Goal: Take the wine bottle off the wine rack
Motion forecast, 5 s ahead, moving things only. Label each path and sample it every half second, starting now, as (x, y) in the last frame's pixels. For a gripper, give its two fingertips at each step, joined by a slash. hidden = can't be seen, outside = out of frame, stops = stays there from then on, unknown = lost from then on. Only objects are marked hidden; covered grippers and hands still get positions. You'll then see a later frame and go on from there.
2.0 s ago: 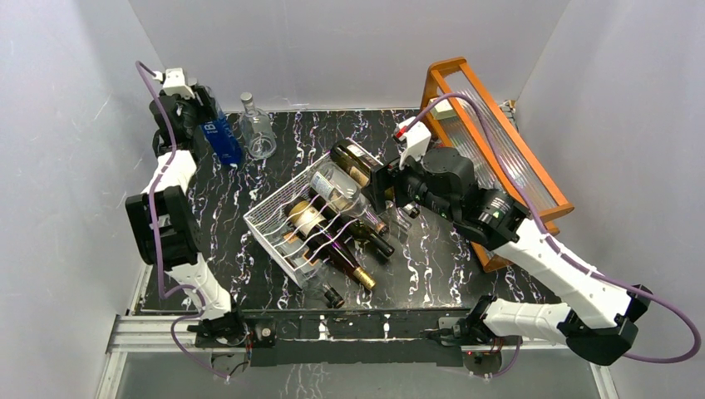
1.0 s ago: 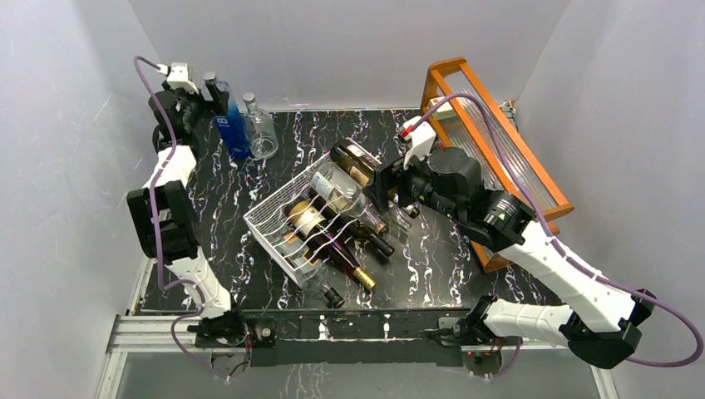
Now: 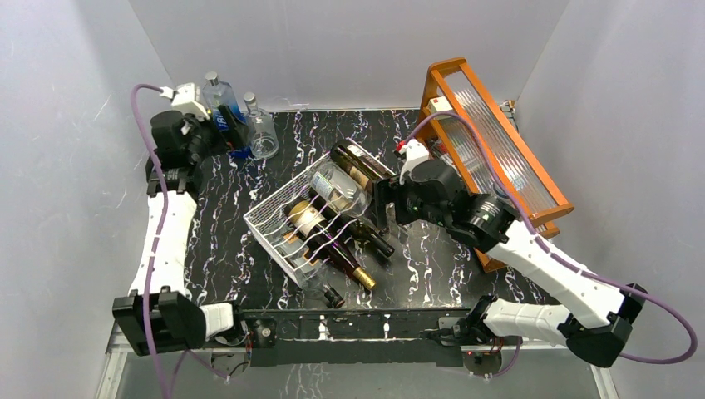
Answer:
robot's left gripper: (218, 132)/(249, 126) (253, 168)/(284, 173) (266, 159)/(294, 153) (263, 154)/(291, 153) (268, 153)/(295, 156) (294, 164)/(318, 169) (308, 182)/(331, 191) (335, 198)/(345, 231) (346, 203)/(351, 241) (351, 201)/(352, 239) (359, 195)/(359, 232)
robot's right gripper: (367, 211)/(397, 200) (371, 210)/(403, 206) (378, 200)/(411, 198) (372, 213)/(400, 207) (366, 220)/(390, 215) (367, 223)/(383, 219) (365, 223)/(376, 220) (359, 224)/(373, 222) (360, 231)/(375, 230) (360, 228)/(371, 226) (353, 223)/(362, 221)

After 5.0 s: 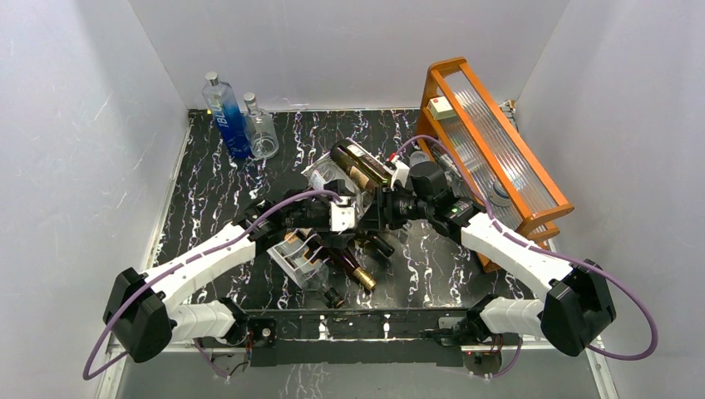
clear round bottle with dark stopper: (339, 188) (337, 186) (337, 187) (333, 184) (331, 180) (331, 178) (315, 180) (287, 168) (241, 152) (205, 153) (202, 151)
robot's left gripper: (355, 197)/(356, 234) (361, 201)/(361, 234) (358, 199)/(360, 215) (346, 185)/(351, 200) (336, 167)/(344, 178) (330, 153)/(339, 162) (316, 142)/(326, 148) (285, 121)/(297, 126) (204, 111)/(217, 111) (176, 132)/(187, 128) (176, 123)/(185, 120)
robot's right gripper: (356, 225)/(366, 224) (348, 218)/(357, 216) (349, 206)/(360, 203) (382, 176)/(404, 169) (384, 184)/(408, 179) (388, 187)/(412, 182) (387, 191)/(412, 186) (384, 196)/(409, 190) (381, 200)/(407, 191) (383, 199)/(409, 188) (379, 196)/(406, 185)

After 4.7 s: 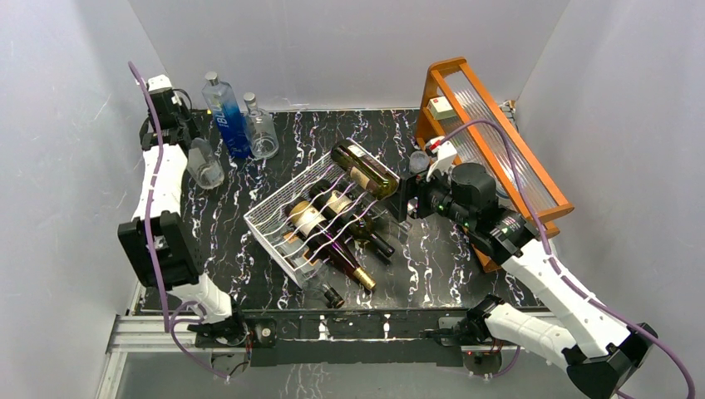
clear round bottle with dark stopper: (201, 155) (203, 148) (206, 141) stops
robot's left gripper: (177, 132)/(187, 128) (177, 123)/(186, 119) (187, 115)/(197, 112) (180, 111)/(203, 106) (184, 132)/(213, 119) (251, 147)/(280, 150) (279, 166)/(305, 183) (281, 172)/(306, 190) (280, 165)/(307, 179) (273, 167)/(301, 172) (288, 168)/(313, 171)
robot's right gripper: (383, 199)/(409, 188) (379, 196)/(405, 185) (377, 196)/(404, 185) (376, 196)/(403, 186) (377, 199)/(402, 189) (387, 210)/(414, 204) (402, 185)/(432, 184) (397, 201)/(418, 200) (392, 205)/(407, 204) stops

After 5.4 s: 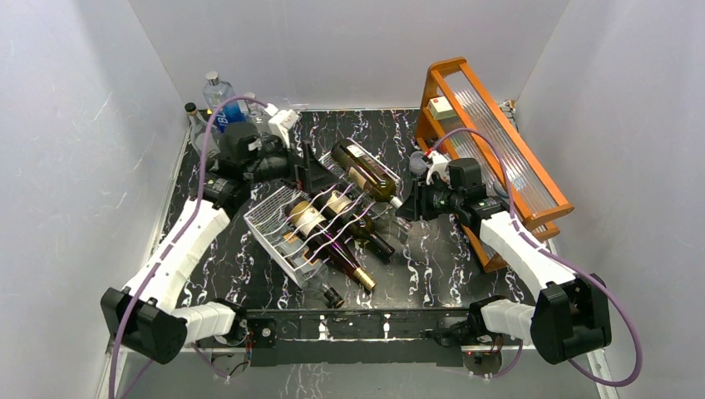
dark wine bottle with brown label: (368, 173) (368, 173) (370, 175) (371, 176) (367, 176) (357, 175) (341, 176) (306, 166) (236, 141) (223, 139) (232, 141)
robot's left gripper: (320, 172)/(340, 178) (369, 191)/(380, 228) (389, 191)/(386, 226) (405, 190)/(401, 215) (405, 188)/(403, 198) (390, 183)/(391, 193) (373, 156)/(378, 165) (325, 113)/(335, 120) (200, 90)/(211, 90) (209, 106)/(219, 105) (221, 107)/(230, 106)
robot's right gripper: (397, 212)/(404, 210) (398, 205)/(405, 203) (400, 210)/(407, 209) (399, 213)/(406, 212) (397, 210)/(410, 208) (420, 178)/(449, 177) (429, 164)/(461, 166) (420, 167)/(450, 168) (414, 169)/(443, 168) (412, 165)/(441, 164) (408, 161)/(436, 161)

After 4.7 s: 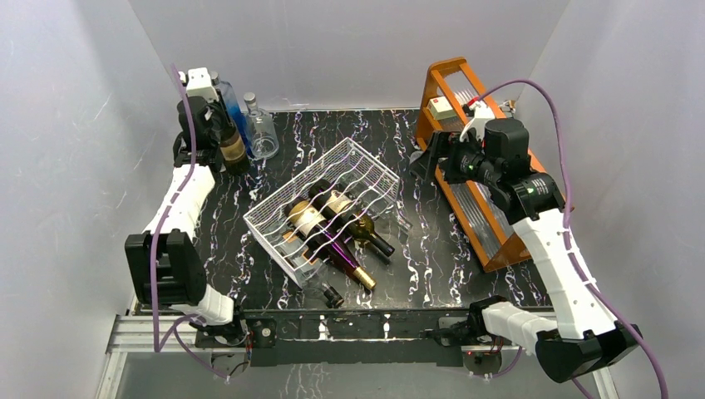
white wire wine rack: (322, 211) (322, 211) (322, 211) (322, 211) (322, 211) (322, 211) (321, 210) (319, 208) (317, 202) stops
red wine bottle with gold foil: (325, 239) (325, 239) (325, 239) (325, 239) (325, 239) (325, 239) (325, 239) (323, 236) (322, 229) stops
green wine bottle with black foil: (350, 217) (350, 217) (350, 217) (350, 217) (350, 217) (350, 217) (350, 217) (347, 214) (344, 206) (343, 199) (343, 199)
robot's left gripper: (210, 107)/(220, 105) (222, 107)/(231, 106) (218, 111)/(242, 109) (214, 115)/(246, 109) (242, 144)/(273, 141) (249, 163)/(280, 163) (234, 171)/(267, 169) (228, 174)/(263, 171) (229, 174)/(264, 172) stops
robot's right gripper: (412, 165)/(440, 163) (408, 161)/(436, 161) (406, 161)/(433, 161) (405, 170)/(432, 170) (395, 205)/(418, 205) (328, 286)/(353, 273) (305, 265)/(331, 255) (311, 248)/(327, 246) (314, 235)/(326, 234) (330, 233)/(352, 227) (325, 268)/(347, 259)

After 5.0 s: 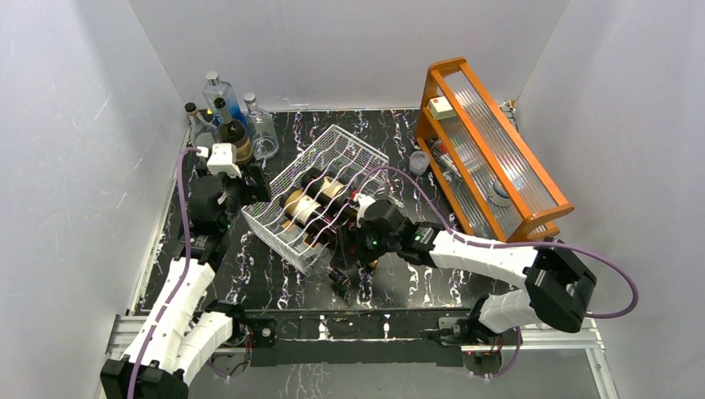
clear square bottle with black cap: (306, 250) (306, 250) (306, 250) (312, 255) (332, 263) (353, 269) stops
robot's left gripper: (233, 175)/(268, 174) (234, 175)/(269, 174) (235, 175)/(269, 175) (236, 175)/(270, 175) (236, 175)/(271, 175) (263, 169)/(294, 179) (333, 217)/(343, 249) (363, 261)/(362, 302) (368, 249)/(373, 285) (370, 251)/(373, 277) (369, 254)/(374, 278)
robot's right gripper: (331, 262)/(353, 254) (322, 275)/(340, 266) (320, 277)/(332, 269) (331, 282)/(339, 276) (353, 289)/(361, 284) (367, 290)/(377, 286) (381, 287)/(390, 283) (381, 287)/(391, 282) (381, 286)/(391, 281) (380, 285)/(389, 280) (376, 282)/(403, 270)

